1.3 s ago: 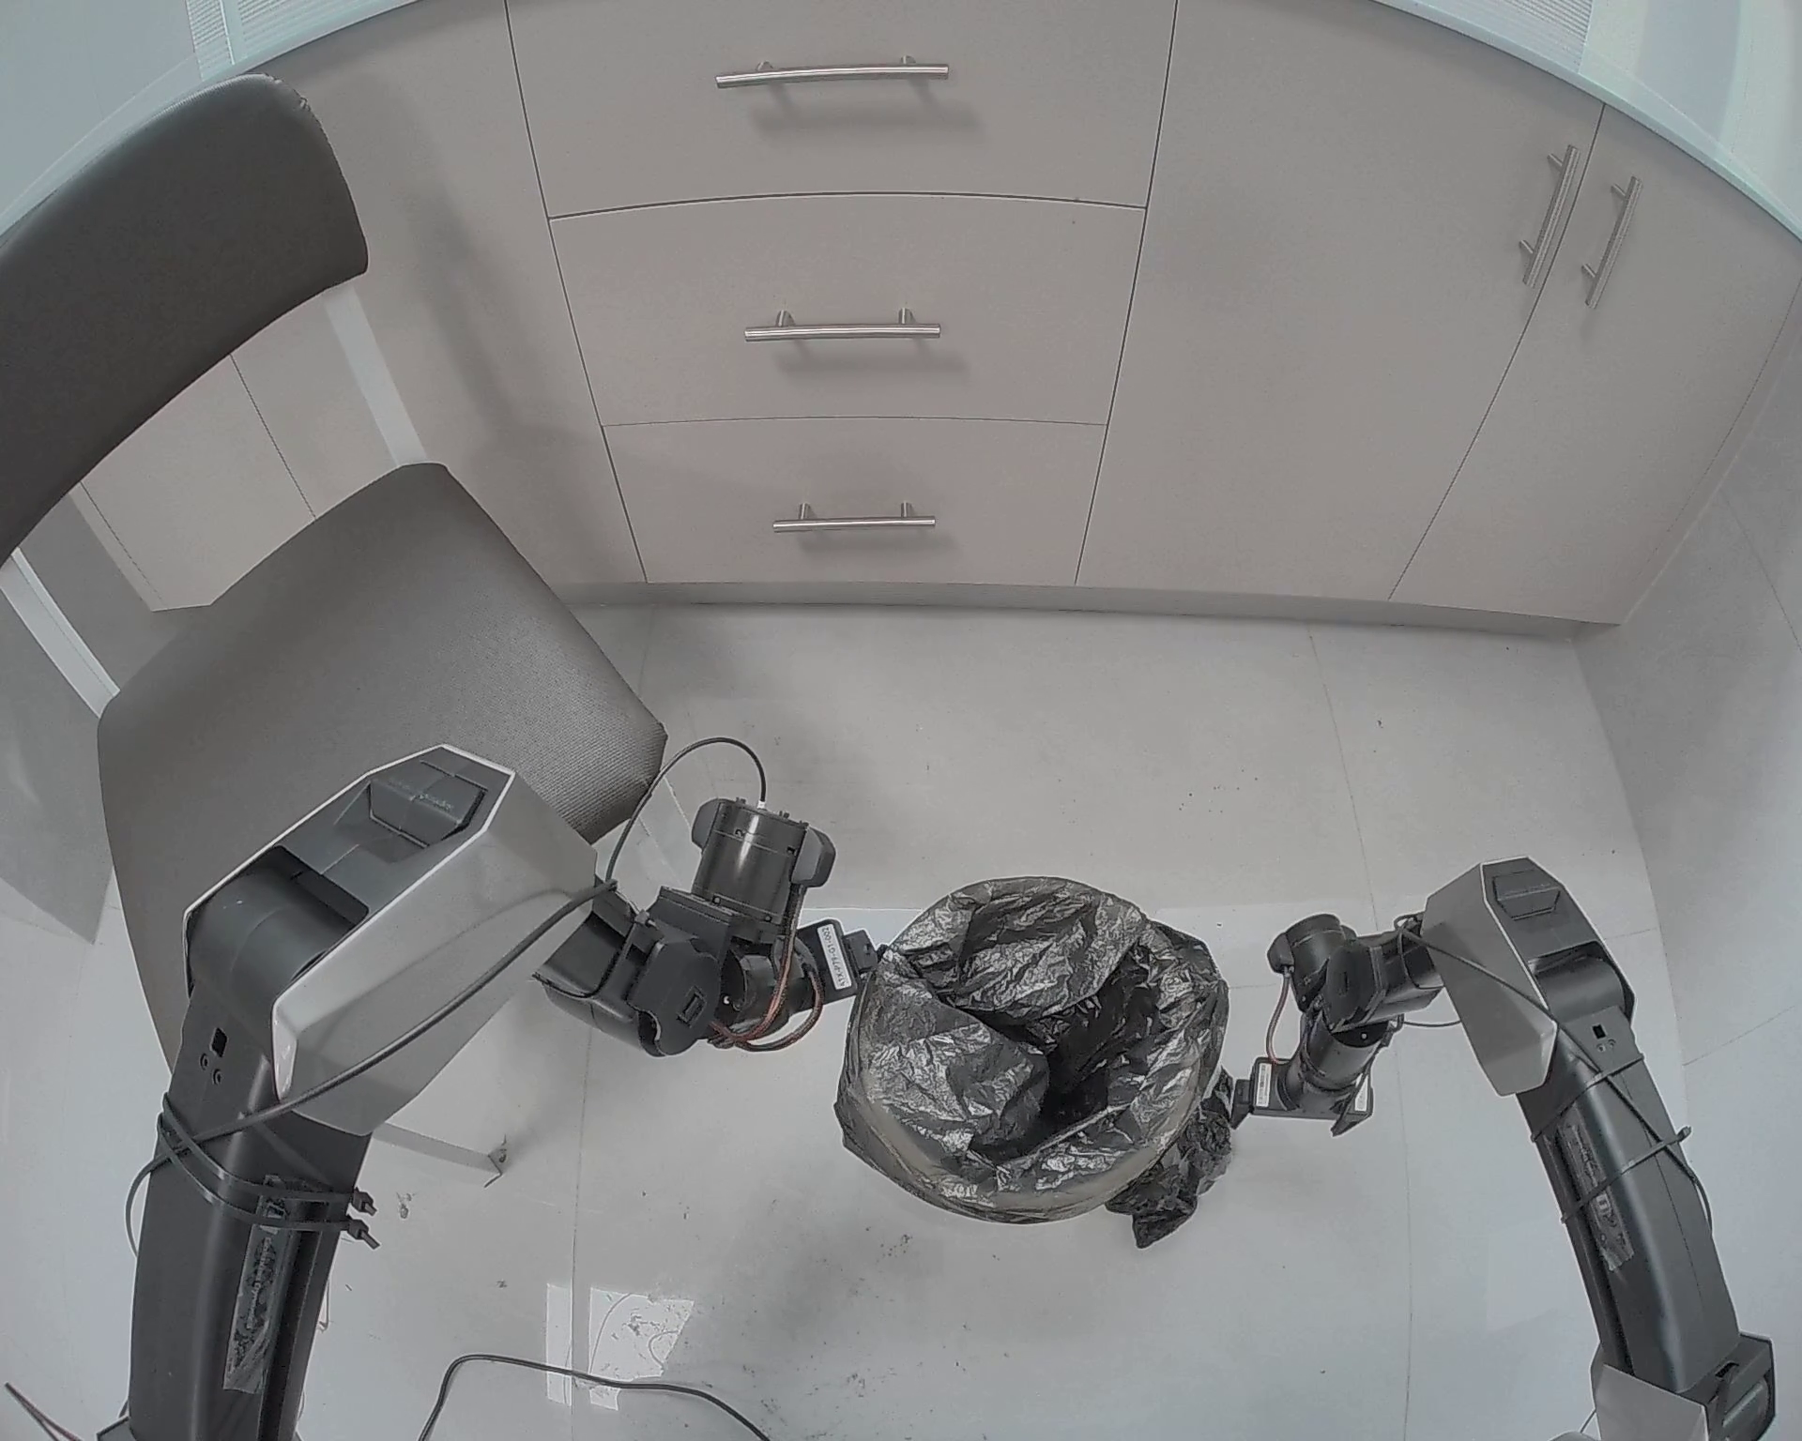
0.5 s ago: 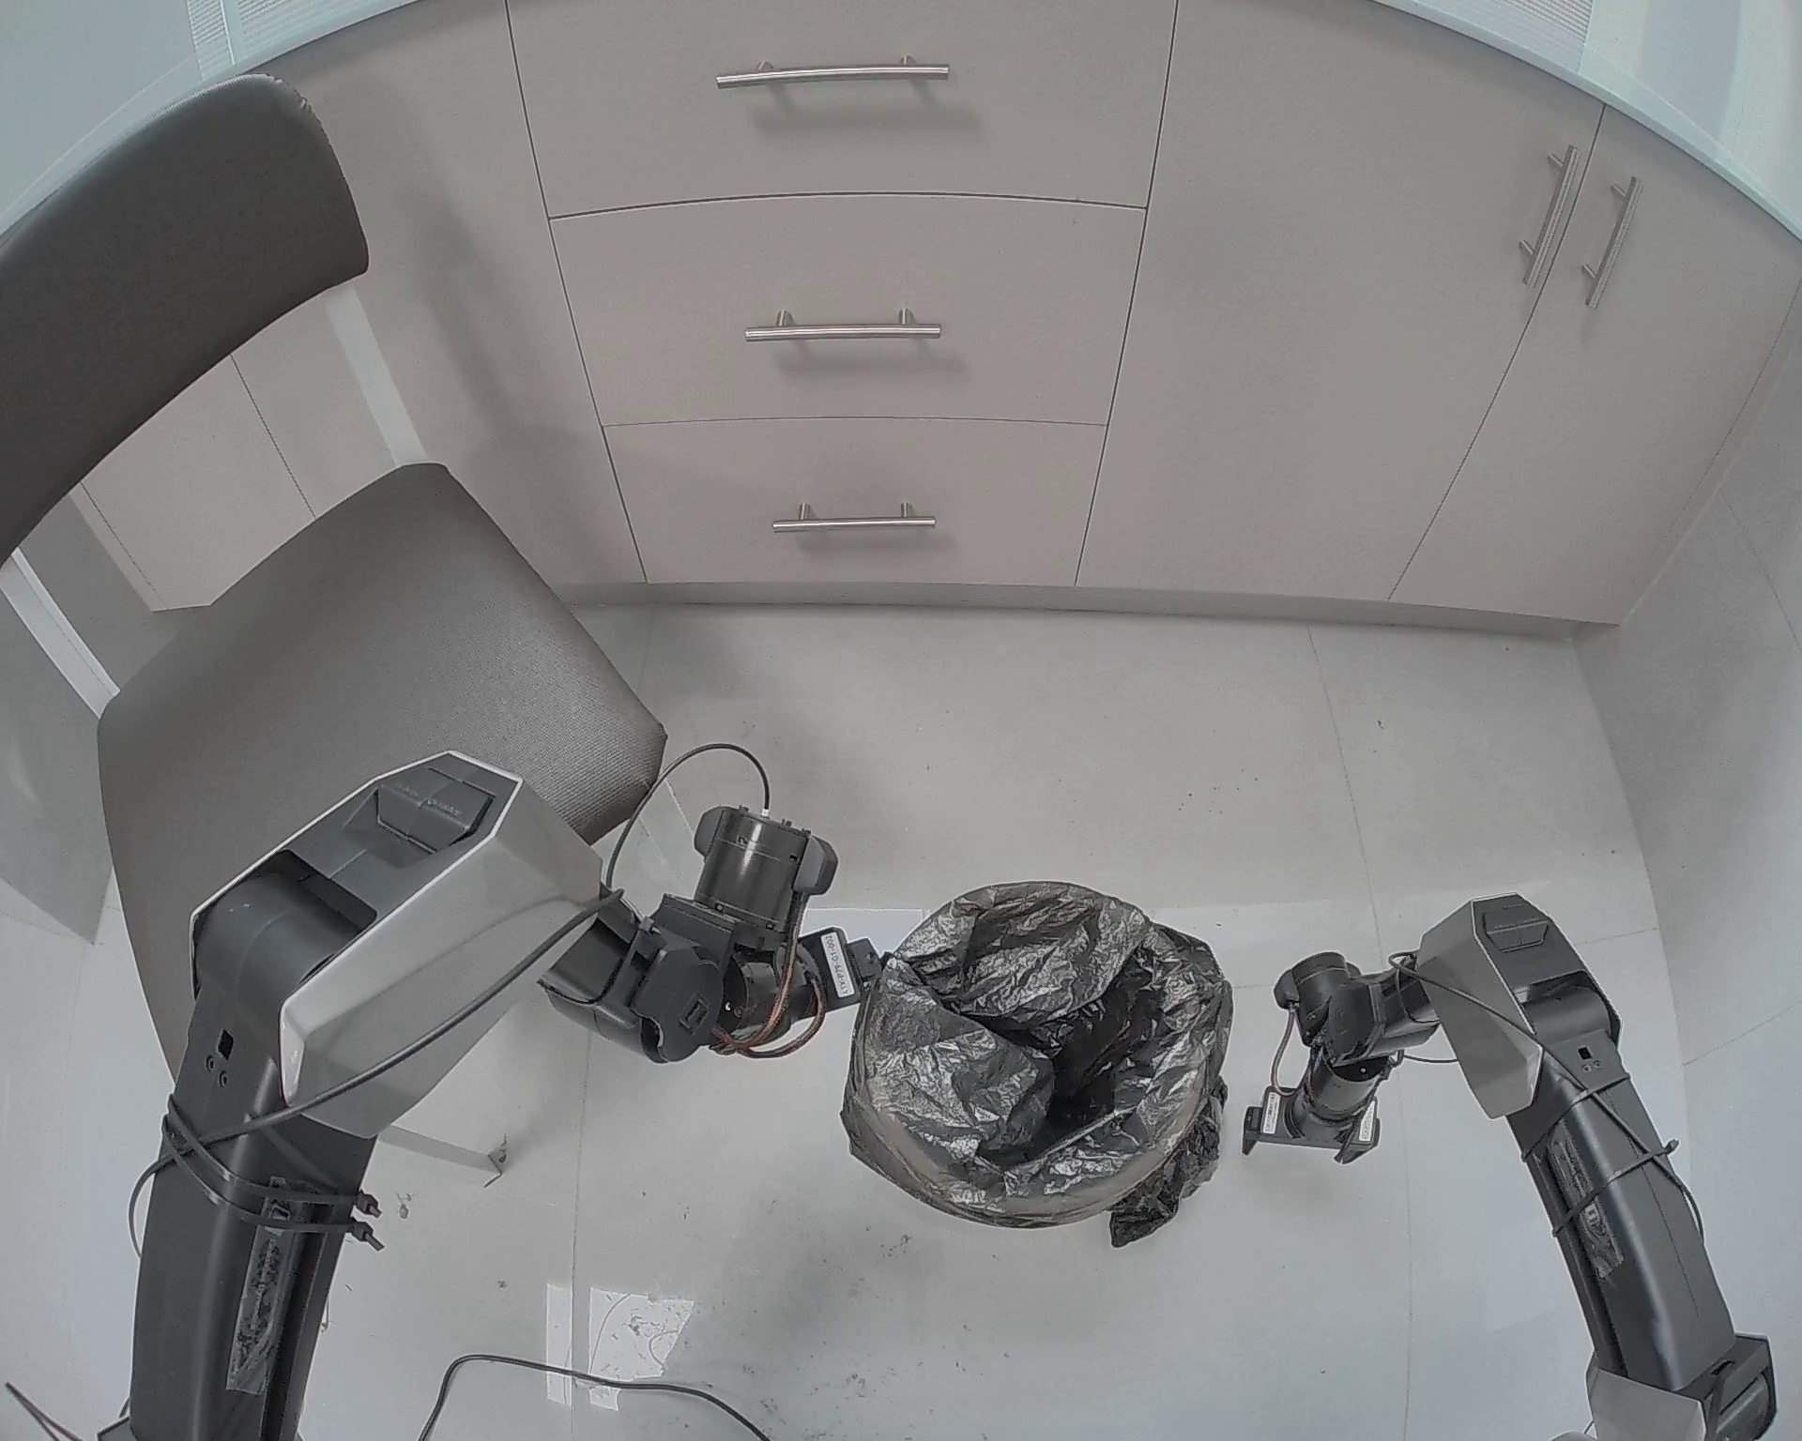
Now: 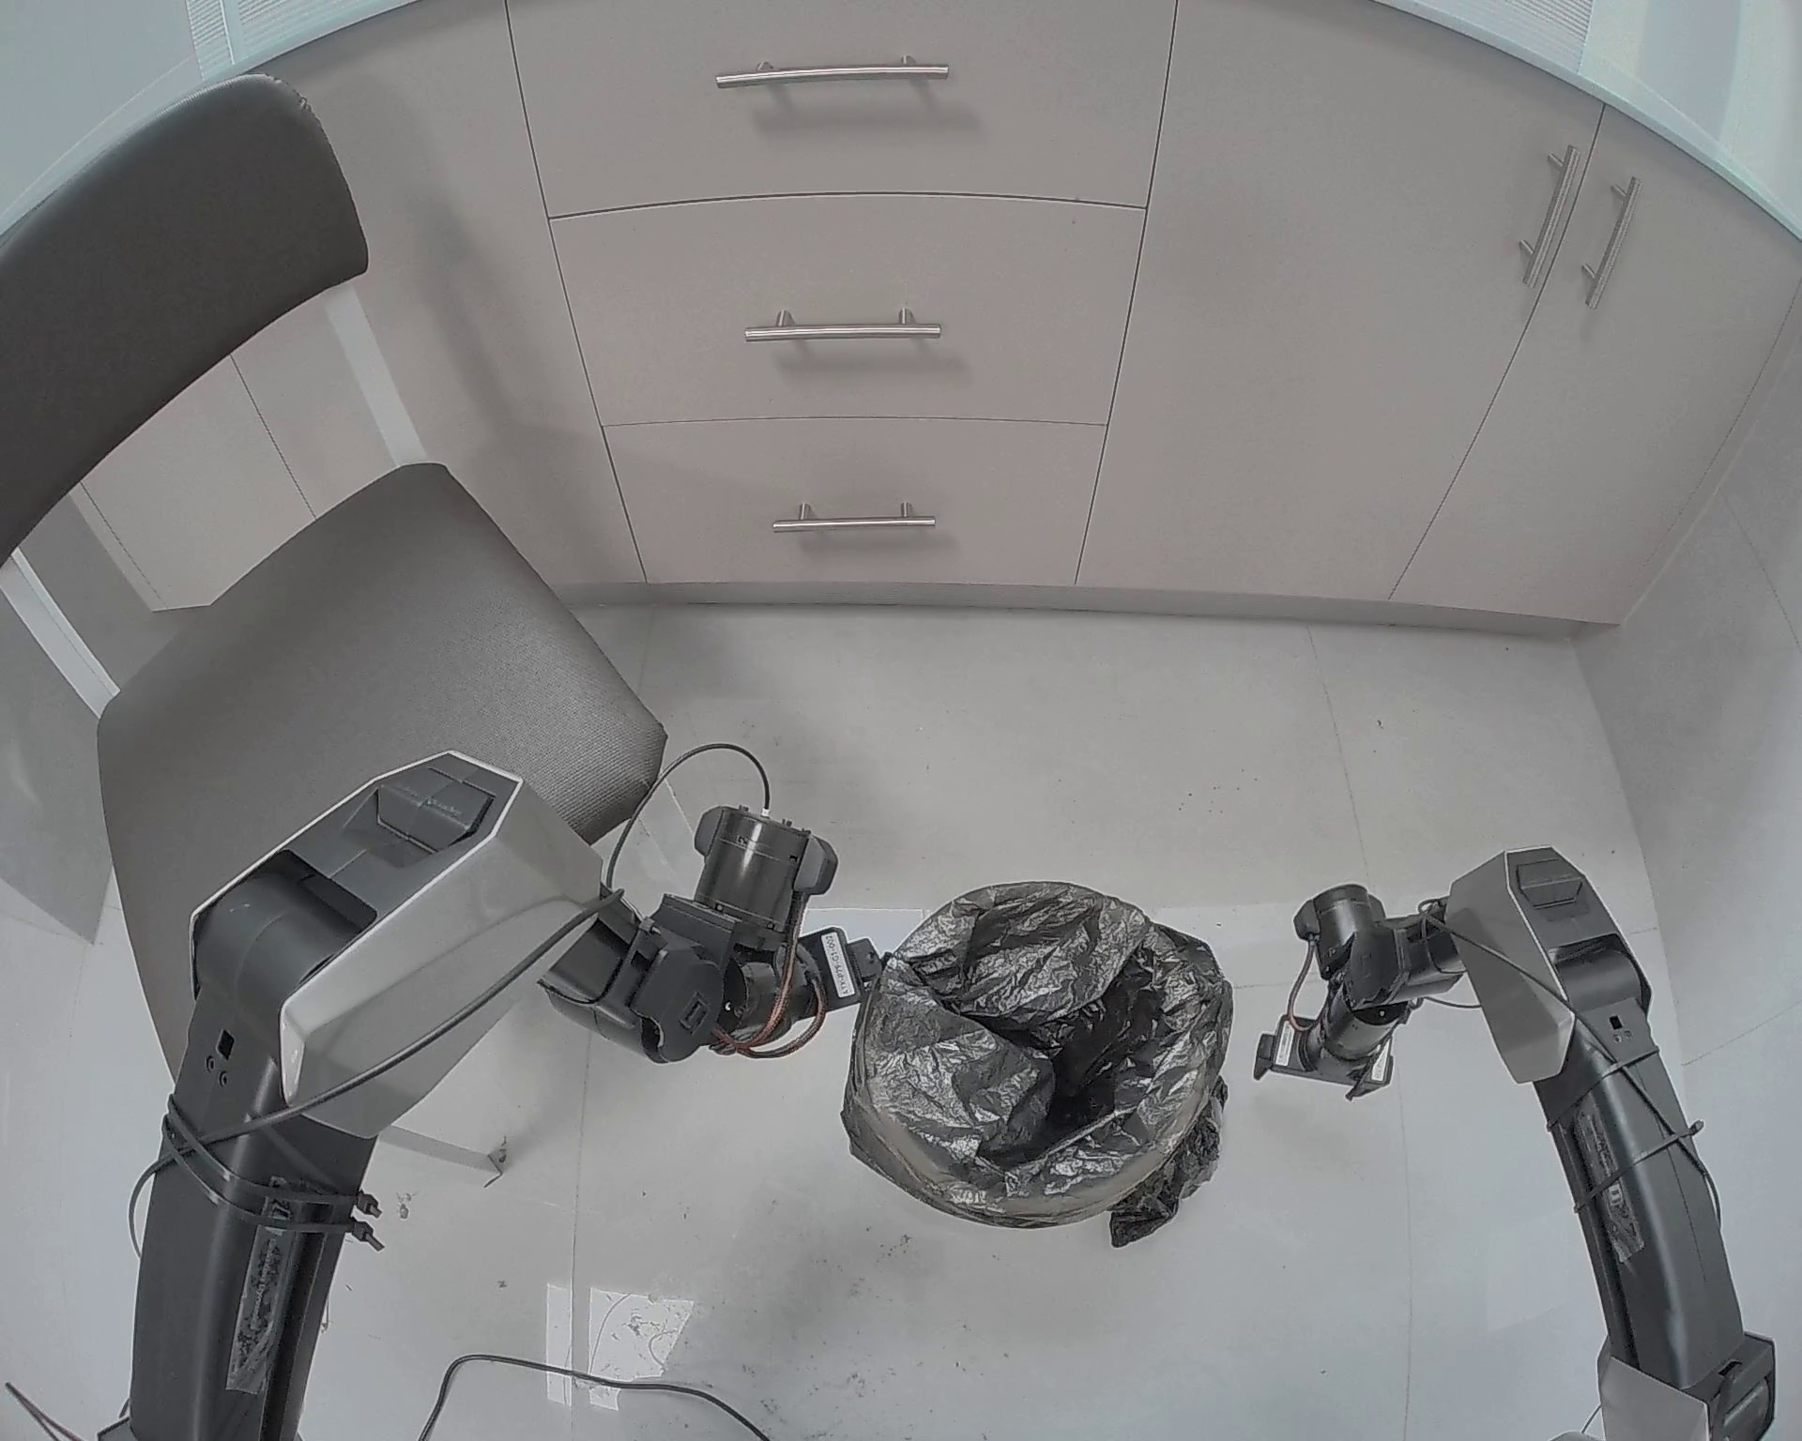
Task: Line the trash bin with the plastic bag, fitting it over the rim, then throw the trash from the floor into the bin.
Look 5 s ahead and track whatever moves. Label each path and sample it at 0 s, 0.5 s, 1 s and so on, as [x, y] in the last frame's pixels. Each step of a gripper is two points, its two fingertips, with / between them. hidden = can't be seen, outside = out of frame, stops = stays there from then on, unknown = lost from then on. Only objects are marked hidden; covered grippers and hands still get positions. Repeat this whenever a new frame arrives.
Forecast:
crumpled black and white wrapper: [1157, 1165] [1157, 1165] [1157, 1165] [1157, 1165] [1157, 1164] [1157, 1163] [1171, 1149] [1204, 1114] [1237, 1080] [1184, 1046] [1073, 1011]
grey padded chair: [315, 636] [315, 636] [315, 636] [315, 636] [315, 636] [315, 636] [315, 636] [315, 636] [315, 636] [300, 629] [273, 617]
robot's left gripper: [755, 1007]/[873, 971] [754, 1009]/[873, 973] [754, 1010]/[872, 975] [755, 1009]/[873, 974] [755, 1009]/[874, 975] [755, 1009]/[874, 975] [755, 1009]/[874, 975] [754, 1009]/[872, 974] [754, 1002]/[872, 965] [719, 949]/[830, 900] [679, 828]/[792, 761]
robot's right gripper: [1265, 1070]/[1356, 1085] [1230, 996]/[1317, 1035] [1184, 1021]/[1268, 1075] [1153, 1076]/[1237, 1129] [1147, 1114]/[1231, 1163] [1189, 1149]/[1195, 1152] [1222, 1166]/[1229, 1168] [1300, 1167]/[1308, 1167] [1332, 1087]/[1341, 1087] [1267, 1059]/[1277, 1057] [1151, 996]/[1162, 994]

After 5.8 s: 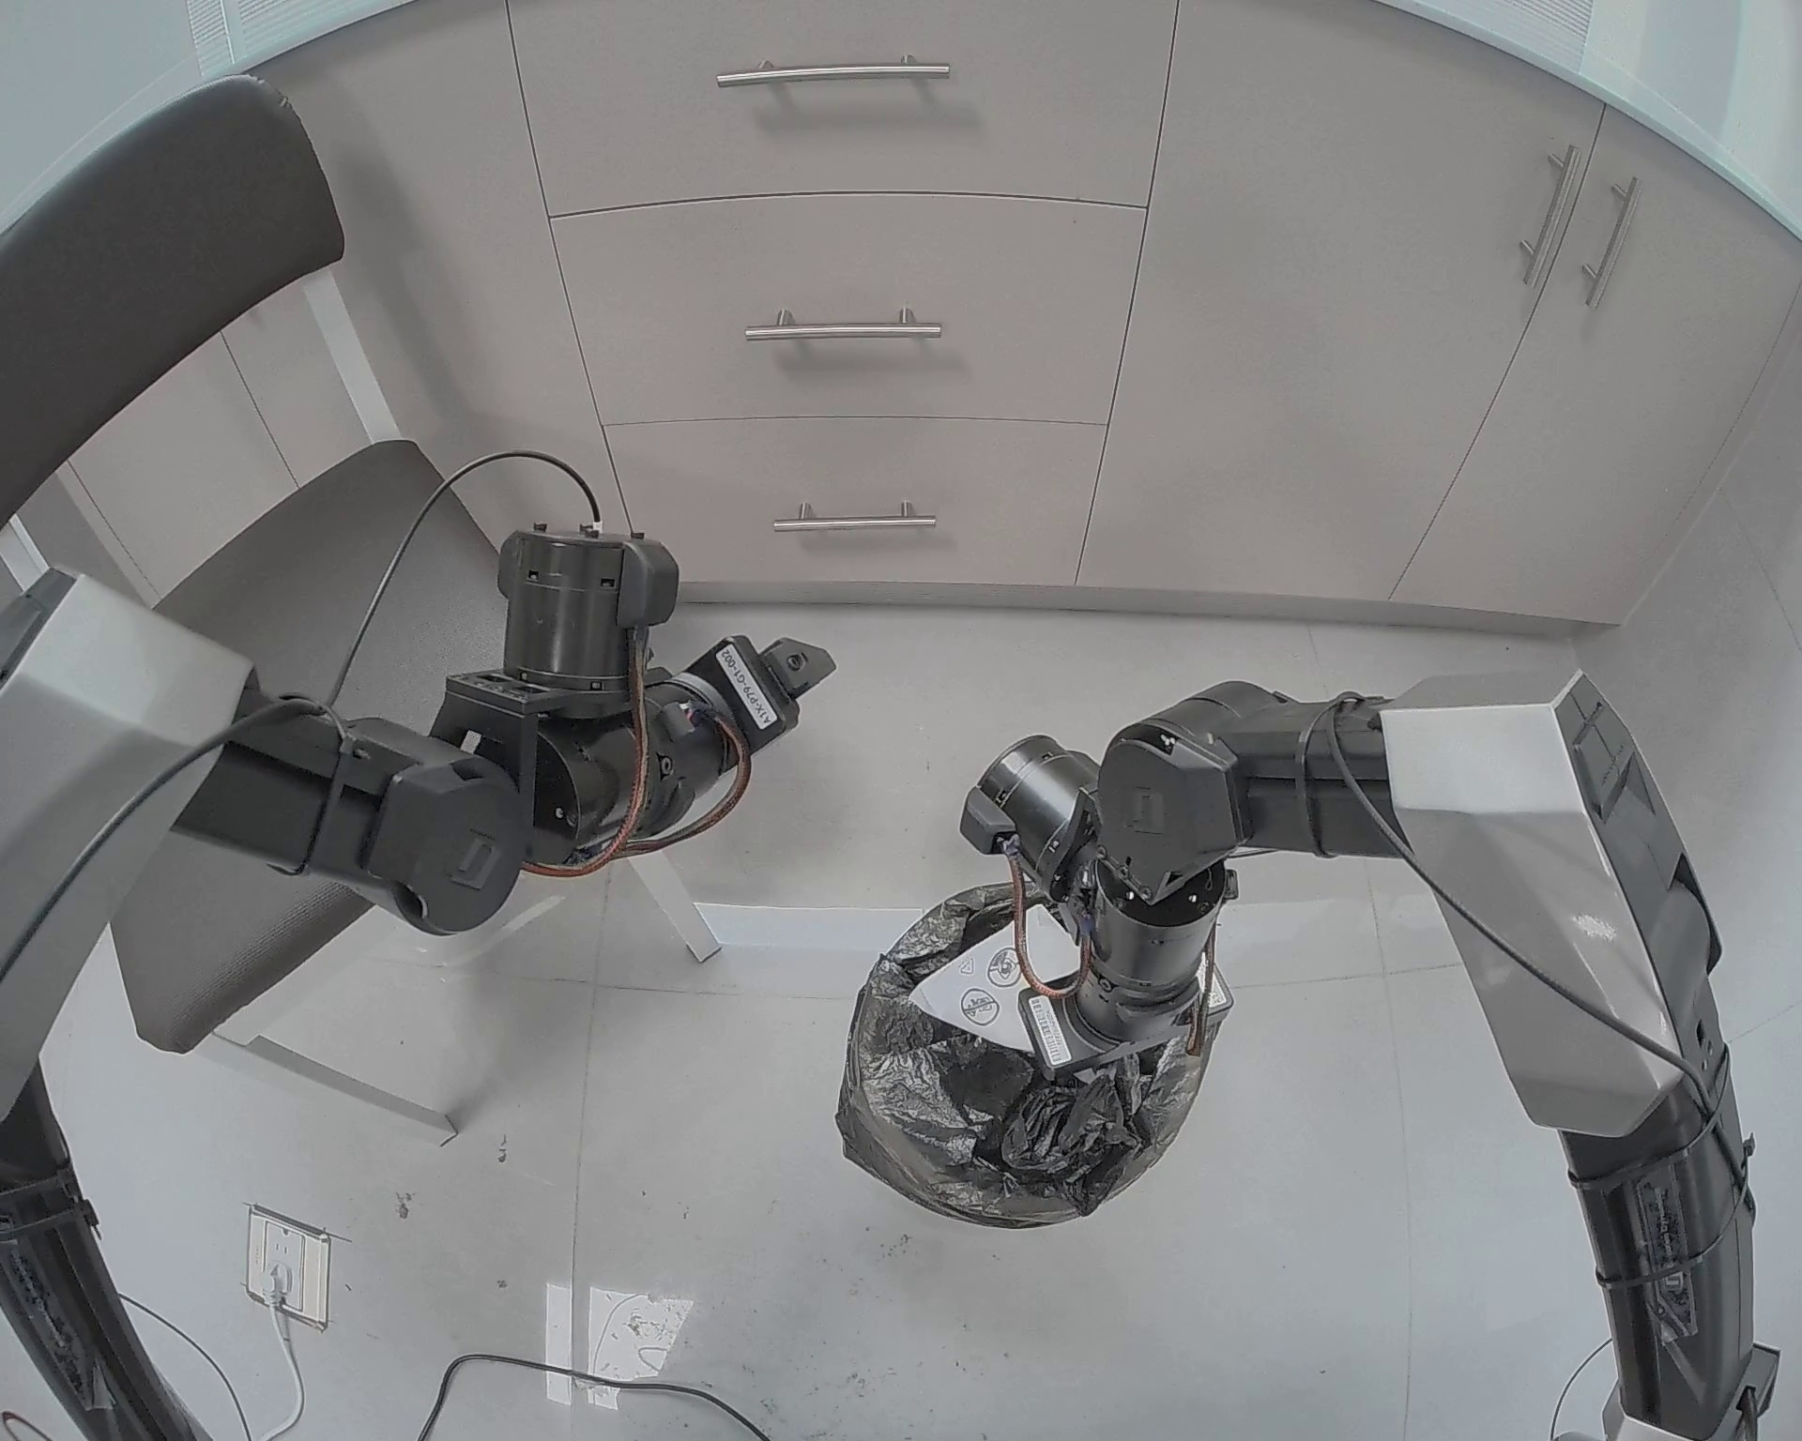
crumpled black and white wrapper: [1033, 1064] [1011, 1027] [1036, 1044] [1039, 1047] [1038, 1048] [1033, 1053] [1025, 1061] stops
robot's left gripper: [706, 760]/[827, 672] [717, 738]/[844, 644] [715, 735]/[841, 641] [716, 736]/[842, 641] [716, 736]/[842, 641] [718, 743]/[844, 650] [723, 747]/[849, 655] [725, 756]/[851, 666] [727, 760]/[853, 670] [741, 772]/[871, 683] [739, 761]/[884, 673]
robot's right gripper: [1103, 1059]/[1113, 1056] [1079, 1023]/[1089, 1019] [1022, 1043]/[1140, 1001] [1024, 1030]/[1142, 988] [1046, 995]/[1052, 993] [1045, 985]/[1050, 983] [1044, 1028]/[1049, 1027] [1064, 1052]/[1069, 1051] [1068, 1021]/[1073, 1019] [1204, 951]/[1210, 949] [1588, 882]/[1594, 879]

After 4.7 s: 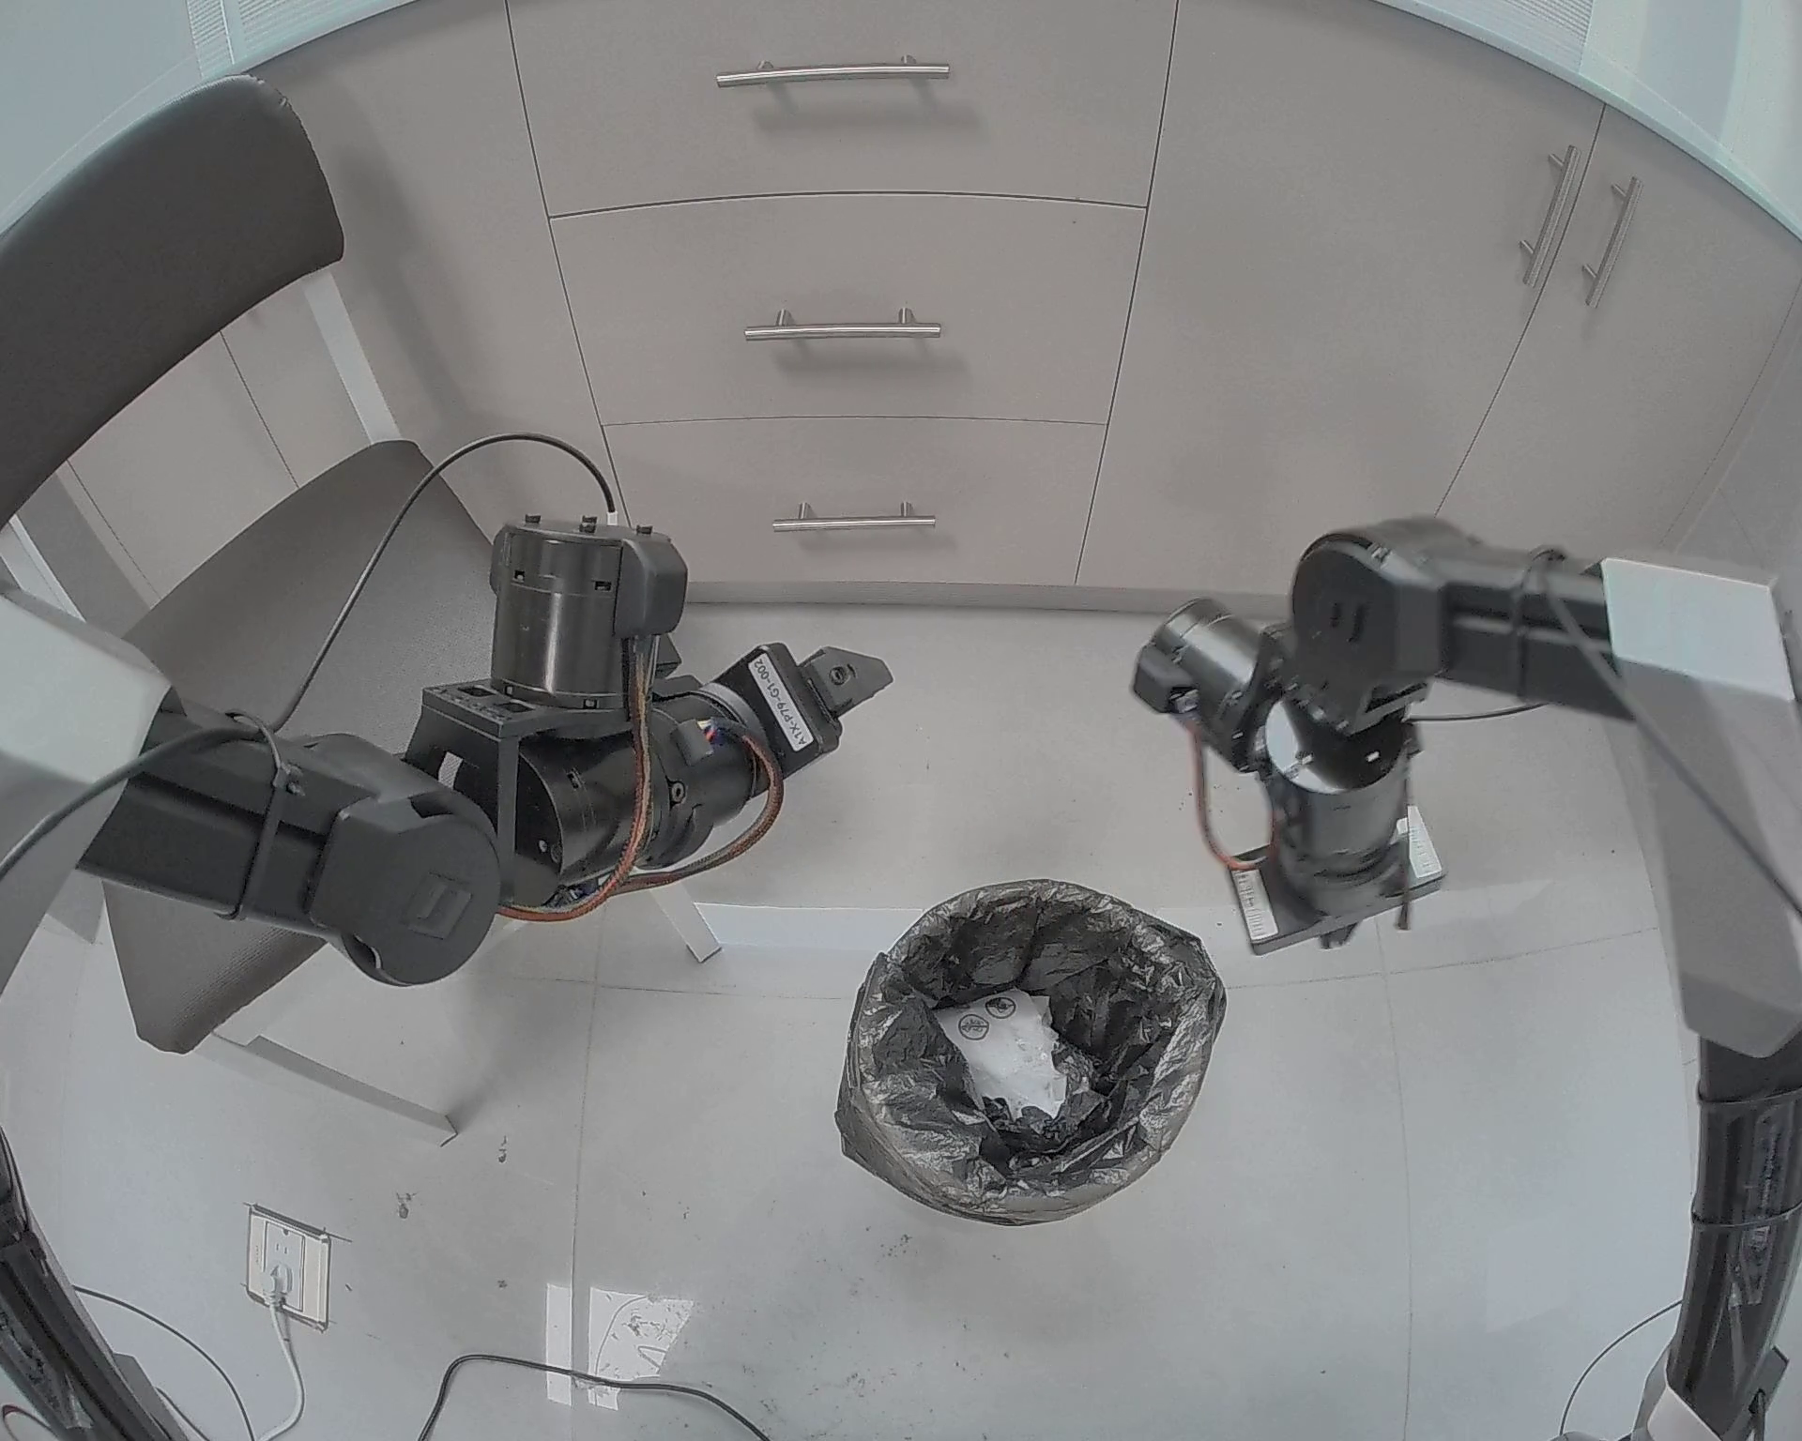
robot's left gripper: [748, 772]/[881, 682] [699, 751]/[855, 670] [458, 691]/[622, 617] outside/[59, 697] outside outside [6, 1142]/[118, 1235] [65, 1176]/[205, 1266] [83, 1212]/[210, 1276] stops
robot's right gripper: [1333, 931]/[1339, 928] [1725, 793]/[1731, 792] outside outside outside outside outside outside outside outside [1796, 1143]/[1800, 1141]

